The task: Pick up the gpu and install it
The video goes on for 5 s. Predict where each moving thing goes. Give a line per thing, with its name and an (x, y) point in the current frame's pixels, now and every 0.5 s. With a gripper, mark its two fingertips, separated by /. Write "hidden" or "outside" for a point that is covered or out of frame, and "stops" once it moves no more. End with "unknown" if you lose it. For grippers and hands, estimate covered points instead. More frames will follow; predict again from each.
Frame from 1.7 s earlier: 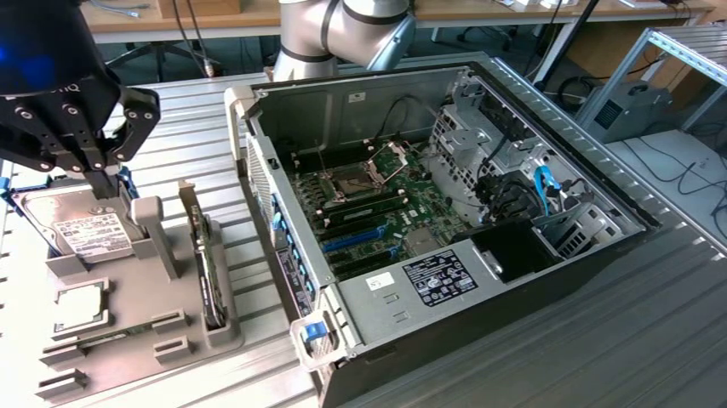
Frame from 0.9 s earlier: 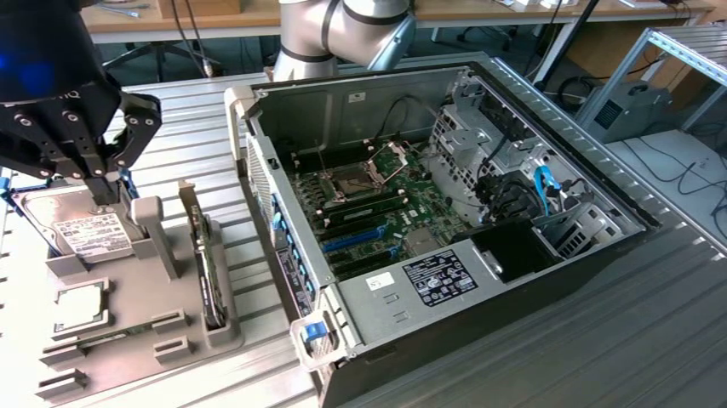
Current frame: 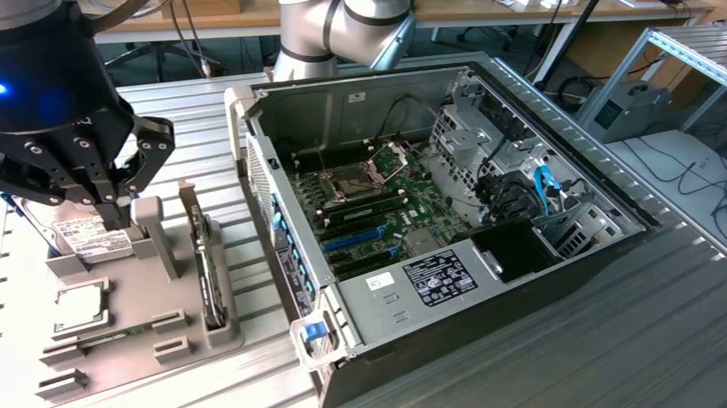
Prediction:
gripper: (123, 224)/(122, 224) (124, 229)/(123, 230) (127, 233)/(126, 233) (127, 233)/(127, 233) (127, 233)/(127, 233) (131, 232)/(123, 234) (144, 229)/(109, 236) (144, 229)/(109, 236) (145, 230)/(110, 237) (149, 230)/(114, 237) (152, 231)/(118, 238)

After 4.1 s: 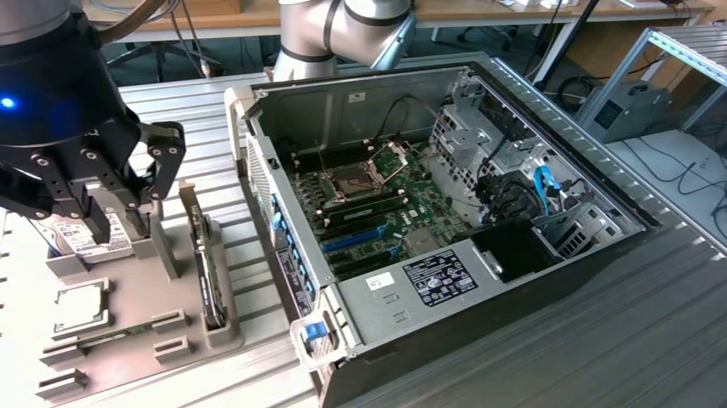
gripper: (145, 230)/(110, 237) (150, 230)/(115, 237) (153, 231)/(118, 238) (154, 232)/(120, 238) (156, 232)/(122, 239) (157, 232)/(124, 239) (159, 233)/(125, 239) (160, 233)/(127, 240) stops

